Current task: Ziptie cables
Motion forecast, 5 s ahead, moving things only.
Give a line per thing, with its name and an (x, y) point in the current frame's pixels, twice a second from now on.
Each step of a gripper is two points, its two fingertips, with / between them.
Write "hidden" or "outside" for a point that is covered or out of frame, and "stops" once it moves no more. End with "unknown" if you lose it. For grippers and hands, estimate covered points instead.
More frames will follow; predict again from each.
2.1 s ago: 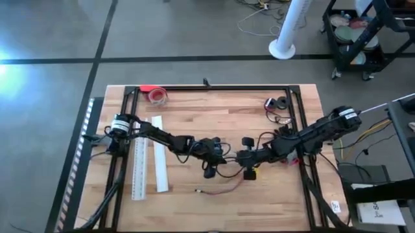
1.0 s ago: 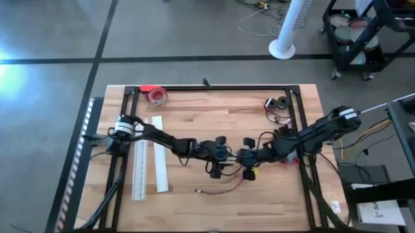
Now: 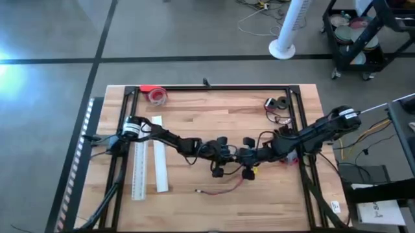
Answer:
black zip tie: (231, 160) (227, 161) (215, 158) (215, 161) stops
left gripper: (236, 159)/(236, 161) (228, 160)/(228, 162) (197, 156)/(196, 158) (198, 152)/(198, 154) (204, 149)/(204, 151) (215, 163)/(215, 165) (203, 171)/(202, 174) (182, 170)/(178, 175) (166, 161)/(158, 166) (152, 151)/(142, 154) (148, 149)/(141, 151)
right gripper: (236, 159)/(236, 161) (236, 160)/(236, 162) (238, 159)/(238, 161) (239, 158)/(239, 163) (240, 158)/(240, 165) (240, 167)/(242, 175) (236, 175)/(240, 182) stops

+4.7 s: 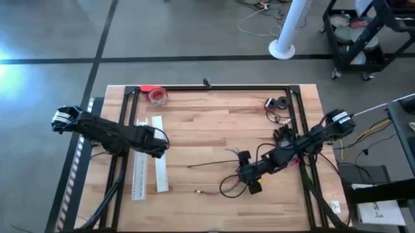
multicolored wire bundle: (233, 181) (233, 181) (233, 181) (233, 181) (244, 185) (257, 183) (257, 179) (256, 187) stops
black zip tie: (215, 162) (215, 162) (215, 162) (215, 162) (228, 172) (250, 185) (254, 175) (246, 179) (240, 173) stops
white slotted cable duct: (140, 160) (141, 159) (145, 151) (181, 133) (197, 140) (208, 150) (210, 155) stops
left gripper: (148, 149)/(138, 151) (148, 150)/(143, 151) (154, 144)/(150, 146) (179, 137)/(176, 140) (196, 141)/(193, 144) (207, 147)/(205, 151) (211, 154)/(210, 159) (216, 168)/(214, 176) (225, 169)/(221, 180) (230, 167)/(227, 179) (233, 169)/(230, 177)
right gripper: (237, 176)/(241, 183) (238, 177)/(241, 182) (239, 179)/(241, 182) (236, 181)/(237, 184) (244, 189)/(246, 191) (257, 185)/(259, 187) (264, 179)/(265, 180) (260, 178)/(262, 180) stops

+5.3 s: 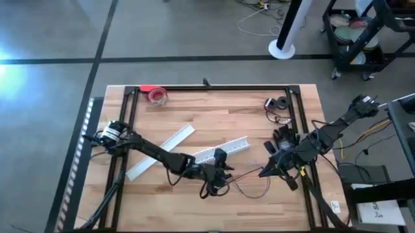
multicolored wire bundle: (254, 186) (240, 183) (228, 176) (222, 165) (216, 158) (208, 152) (205, 150) (206, 152) stops
black zip tie: (241, 175) (242, 174) (242, 172) (246, 165) (246, 162) hidden hidden hidden hidden hidden hidden
left gripper: (235, 169)/(232, 175) (224, 169)/(222, 172) (215, 162)/(215, 164) (211, 151)/(210, 152) (203, 143)/(203, 145) (186, 141)/(185, 143) (176, 151)/(175, 154) (177, 160)/(176, 162) (178, 162)/(176, 164) (178, 161)/(177, 164) (181, 158)/(180, 162)
right gripper: (259, 175)/(261, 177) (255, 173)/(257, 180) (246, 168)/(248, 179) (231, 165)/(233, 177) (219, 170)/(220, 177) (223, 159)/(224, 162) (232, 148)/(232, 151) stops

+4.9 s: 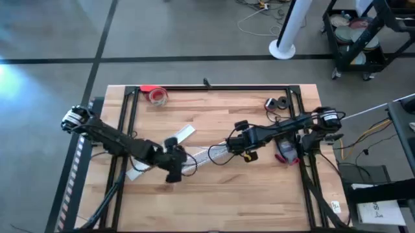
left gripper: (180, 160)/(178, 164) (189, 151)/(188, 156) (193, 148)/(192, 152) (191, 151)/(190, 155) (189, 155)/(188, 158) (186, 158)/(185, 160) (193, 158)/(192, 160) (202, 156)/(201, 159) (208, 152)/(207, 156) (209, 150)/(208, 154) (209, 149)/(209, 152)
right gripper: (232, 147)/(233, 150) (232, 147)/(233, 150) (232, 147)/(233, 150) (232, 147)/(233, 150) (232, 147)/(233, 150) (232, 145)/(232, 148) (240, 141)/(241, 146) (253, 137)/(253, 143) (256, 136)/(255, 143) (247, 140)/(247, 145) (244, 144)/(244, 148)

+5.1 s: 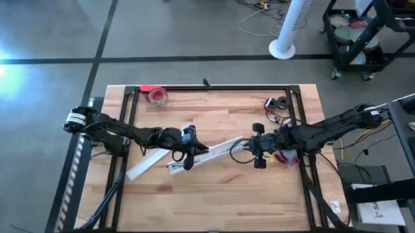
black zip tie: (245, 145) (242, 139) (239, 132) (242, 139) (244, 144) (244, 144) (244, 144) (244, 144) (244, 143) hidden hidden
right gripper: (243, 145)/(243, 149) (241, 139)/(242, 146) (238, 134)/(240, 142) (239, 136)/(240, 144) (240, 138)/(240, 145) (241, 139)/(242, 144) (243, 142)/(244, 145) (244, 141)/(244, 146) (238, 141)/(239, 143) (225, 147)/(225, 149) (222, 142)/(223, 145)

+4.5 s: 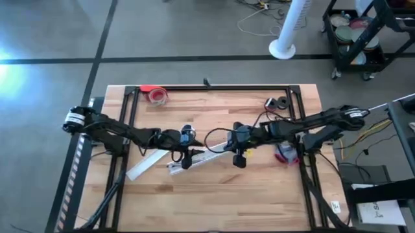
black zip tie: hidden hidden (230, 141) (230, 142) hidden hidden (246, 148) stops
right gripper: (224, 148)/(224, 150) (222, 142)/(223, 144) (221, 136)/(222, 139) (221, 136)/(222, 138) (226, 139)/(228, 142) (231, 142)/(233, 145) (240, 141)/(240, 148) (242, 140)/(242, 148) (245, 141)/(246, 147) stops

